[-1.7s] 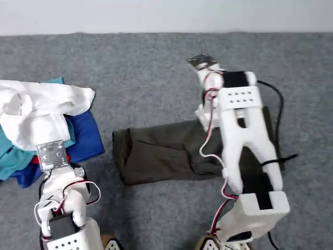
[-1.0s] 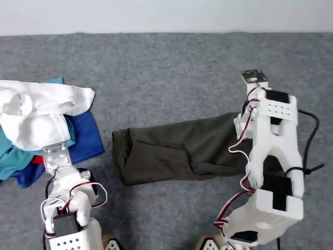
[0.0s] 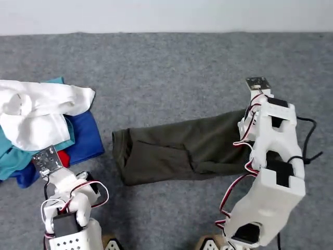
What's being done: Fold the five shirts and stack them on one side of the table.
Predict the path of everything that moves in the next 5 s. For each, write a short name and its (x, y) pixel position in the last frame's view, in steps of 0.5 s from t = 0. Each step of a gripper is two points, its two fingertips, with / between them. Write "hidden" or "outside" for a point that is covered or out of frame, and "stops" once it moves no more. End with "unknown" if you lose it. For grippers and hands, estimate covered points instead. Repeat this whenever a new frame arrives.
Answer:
dark olive shirt: (202, 146) (213, 148) (224, 149) (209, 149) (190, 150) (182, 153) (181, 155) (180, 157) (179, 157) (177, 157) (172, 158)
right gripper: (255, 132)/(260, 131) (270, 132)/(275, 132) (284, 133)/(289, 133) (249, 126)/(254, 125) (203, 122)/(207, 119) (169, 135)/(174, 132) (169, 147)/(176, 143) (169, 158)/(177, 154) (169, 152)/(177, 147) (161, 144)/(169, 139) (130, 146)/(136, 139)

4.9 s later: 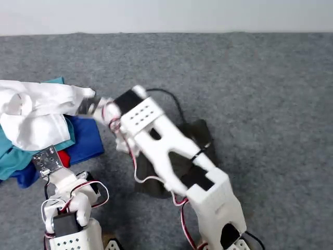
right gripper: (130, 147)/(136, 141) (130, 141)/(136, 135) (130, 135)/(136, 129) (135, 159)/(141, 153) (140, 184)/(146, 178) (148, 163)/(155, 157) (134, 166)/(140, 160) (141, 159)/(148, 153) (178, 170)/(188, 165) (204, 181)/(219, 174) (206, 179)/(219, 174)

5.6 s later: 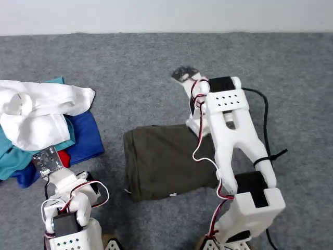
dark olive shirt: (171, 161) (174, 158) (173, 159) (173, 159) (173, 159) (173, 159) (188, 150) (206, 139) (221, 131) stops
right gripper: (203, 134)/(217, 127) (213, 130)/(219, 127) (200, 128)/(211, 124) (211, 126)/(230, 121) (212, 162)/(239, 154) (203, 171)/(220, 165) (218, 154)/(229, 152) (240, 135)/(247, 135) (256, 119)/(260, 121) (250, 121)/(258, 119) (245, 123)/(255, 118)

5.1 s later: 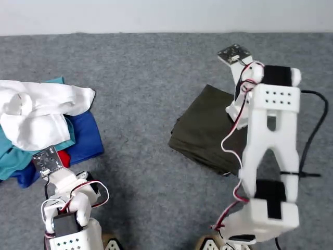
dark olive shirt: (220, 130) (220, 130) (220, 130) (220, 129) (220, 129) (254, 133) (288, 138) (311, 142) (315, 143) stops
left gripper: (73, 183)/(82, 179) (68, 178)/(76, 176) (57, 174)/(64, 175) (55, 175)/(62, 175) (54, 176)/(61, 175) (55, 176)/(62, 175) (56, 176)/(63, 175) (56, 176)/(63, 176) (54, 175)/(62, 175) (45, 159)/(56, 160) (21, 122)/(48, 128)
right gripper: (243, 123)/(254, 117) (236, 146)/(253, 144) (229, 133)/(252, 136) (226, 131)/(245, 134) (223, 129)/(237, 131) (260, 132)/(271, 134) (298, 136)/(305, 136) (325, 136)/(328, 136) (323, 133)/(329, 133) (293, 143)/(310, 144) (265, 170)/(284, 171)

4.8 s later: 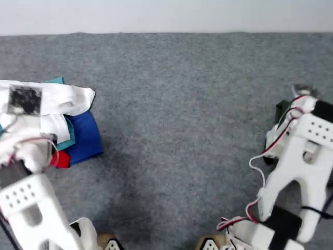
white shirt: (38, 110) (38, 110) (40, 109) (73, 111) (127, 116) (169, 123) (160, 134) (160, 134) (160, 134) (163, 131) (156, 118)
left gripper: (32, 137)/(49, 140) (14, 122)/(41, 127) (20, 115)/(34, 118) (58, 109)/(63, 111) (108, 107)/(114, 111) (140, 111)/(147, 117) (105, 137)/(114, 149) (110, 150)/(124, 173) (121, 162)/(133, 184) (127, 150)/(131, 158) (115, 106)/(119, 110)
right gripper: (270, 162)/(288, 164) (267, 168)/(285, 170) (273, 168)/(291, 171) (280, 170)/(297, 174) (286, 172)/(302, 177) (290, 174)/(306, 180) (288, 176)/(303, 182) (281, 180)/(297, 185) (277, 182)/(292, 186) (276, 182)/(291, 186) (271, 183)/(288, 183)

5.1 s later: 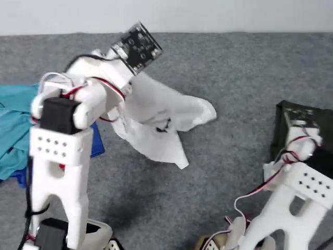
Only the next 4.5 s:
white shirt: (154, 115) (146, 118) (137, 135) (131, 144) (128, 143) (138, 136) (147, 134) stops
left gripper: (112, 95)/(116, 99) (94, 83)/(99, 88) (82, 96)/(87, 99) (69, 108)/(74, 110) (53, 119)/(58, 121) (46, 121)/(51, 123) (63, 128)/(68, 130) (59, 135)/(64, 136) (57, 137)/(62, 138) (56, 137)/(61, 139)
right gripper: (270, 183)/(287, 183) (248, 174)/(264, 170) (212, 178)/(225, 167) (182, 182)/(193, 167) (156, 186)/(170, 171) (188, 149)/(194, 144) (195, 118)/(203, 113) (187, 123)/(199, 115) (176, 155)/(191, 143) (170, 177)/(185, 164)

